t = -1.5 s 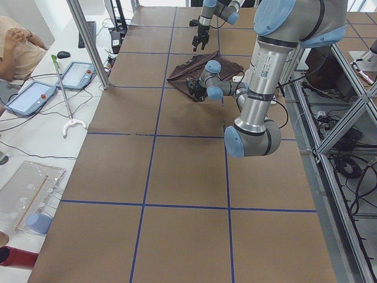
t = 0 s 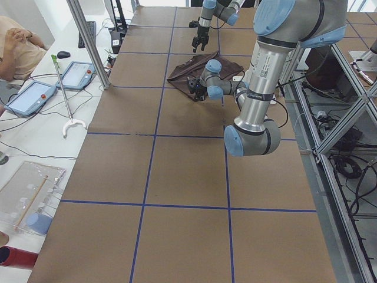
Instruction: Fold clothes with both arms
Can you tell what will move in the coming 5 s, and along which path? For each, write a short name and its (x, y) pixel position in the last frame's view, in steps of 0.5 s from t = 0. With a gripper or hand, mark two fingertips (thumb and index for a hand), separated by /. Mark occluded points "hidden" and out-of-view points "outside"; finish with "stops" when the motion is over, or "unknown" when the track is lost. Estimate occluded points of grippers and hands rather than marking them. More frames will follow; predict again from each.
dark brown shirt: (204, 74) (196, 79) (187, 84) (179, 88) stops
robot's left gripper: (195, 99)/(195, 99) (182, 103)/(182, 103) (150, 101)/(150, 101) (143, 97)/(143, 95) (156, 97)/(154, 89) stops
robot's right gripper: (195, 52)/(202, 51) (195, 52)/(202, 51) (194, 53)/(201, 52) (192, 59)/(199, 58) (198, 70)/(201, 65) (206, 74)/(203, 66) (210, 76)/(205, 68) (210, 75)/(204, 67) (207, 67)/(201, 59) (204, 68)/(199, 60) (203, 76)/(198, 67)

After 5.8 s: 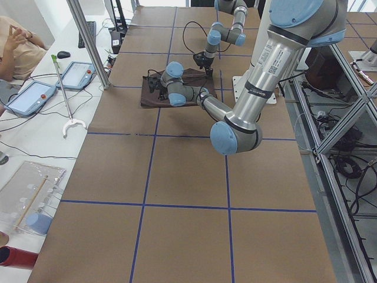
human hand on the right: (18, 33)/(14, 30) (20, 35)/(15, 33) (20, 35)/(15, 33) (17, 33)/(13, 30) (6, 22)/(4, 18) (2, 18)/(0, 13) stops
robot's right gripper: (207, 78)/(201, 69) (203, 73)/(197, 64) (199, 66)/(194, 57) (191, 72)/(187, 63) (182, 78)/(179, 69) (179, 72)/(175, 63) (181, 66)/(178, 58) (190, 71)/(193, 65) (200, 77)/(205, 73) (203, 76)/(208, 72) (204, 76)/(209, 72)

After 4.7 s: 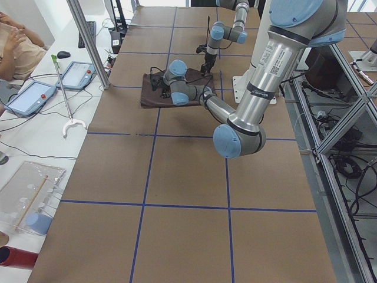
human hand on the right: (2, 19)/(0, 14) (2, 19)/(0, 14) (2, 19)/(0, 14) (2, 20)/(0, 14) (2, 20)/(0, 15) (2, 20)/(0, 15) (7, 24)/(4, 19) (15, 29)/(10, 25) stops
robot's left gripper: (161, 96)/(160, 87) (162, 96)/(160, 87) (162, 96)/(160, 87) (162, 96)/(160, 87) (162, 96)/(160, 87) (162, 96)/(160, 87) (162, 96)/(160, 87) (162, 96)/(160, 87) (165, 94)/(162, 85) (187, 92)/(183, 82) (208, 98)/(203, 88)
robot's right gripper: (203, 76)/(208, 72) (204, 76)/(210, 72) (205, 76)/(210, 72) (206, 75)/(210, 71) (208, 76)/(212, 72) (209, 76)/(212, 73) (208, 76)/(211, 73) (209, 74)/(209, 74) (209, 73)/(209, 73) (213, 74)/(213, 73) (214, 73)/(214, 72)

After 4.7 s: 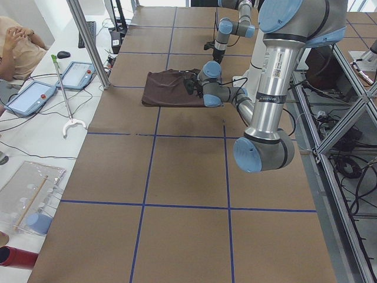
dark brown shirt: (180, 88) (181, 88) (181, 88) (181, 88) (181, 88) (182, 88) (184, 87) (186, 86) (191, 85) (185, 86) (180, 86)
human hand on the left: (12, 31)/(20, 29) (11, 29)/(19, 27) (10, 28)/(17, 25) (9, 29)/(16, 26) (8, 30)/(15, 28) (8, 31)/(14, 30) stops
human hand on the right: (18, 31)/(12, 29) (16, 30)/(11, 27) (14, 28)/(10, 25) (14, 28)/(9, 25) (14, 28)/(9, 24) (14, 28)/(9, 24) (14, 28)/(9, 25) (14, 28)/(9, 25) (13, 27)/(9, 23) (9, 23)/(5, 17) (5, 19)/(1, 11)
robot's left gripper: (196, 94)/(192, 84) (213, 100)/(207, 90) (221, 105)/(216, 97) (220, 106)/(217, 101) (220, 106)/(217, 102) (220, 106)/(218, 102) (219, 103)/(219, 103) (223, 90)/(223, 89) (222, 79)/(221, 79) (201, 81)/(201, 81) (180, 85)/(180, 85)
robot's right gripper: (213, 73)/(213, 73) (214, 73)/(214, 72) (214, 73)/(214, 72) (214, 72)/(214, 72) (214, 72)/(214, 72) (214, 72)/(214, 72) (214, 72)/(214, 72) (219, 68)/(219, 68) (216, 60)/(216, 60) (195, 61)/(195, 60) (180, 64)/(180, 64)

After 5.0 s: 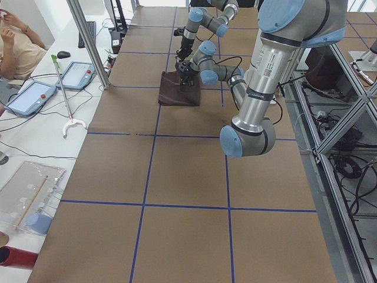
human hand on the right: (5, 19)/(1, 11) (6, 19)/(1, 12) (6, 20)/(2, 14) (6, 20)/(2, 15) (7, 20)/(3, 14) (7, 20)/(3, 14) (5, 19)/(1, 14) (4, 18)/(0, 13) (3, 18)/(0, 13) (6, 17)/(4, 12) (21, 17)/(22, 13)
robot's left gripper: (181, 84)/(181, 84) (170, 92)/(170, 92) (152, 100)/(151, 94) (151, 103)/(149, 90) (140, 130)/(146, 116) (126, 173)/(138, 157) (145, 202)/(154, 182) (153, 204)/(160, 184) (148, 194)/(157, 175) (149, 190)/(158, 171) (149, 189)/(158, 170)
robot's right gripper: (181, 63)/(181, 63) (171, 69)/(171, 69) (159, 69)/(162, 68) (158, 63)/(165, 60) (161, 33)/(165, 29) (168, 8)/(169, 3) (180, 1)/outside (182, 2)/outside (185, 5)/outside stops

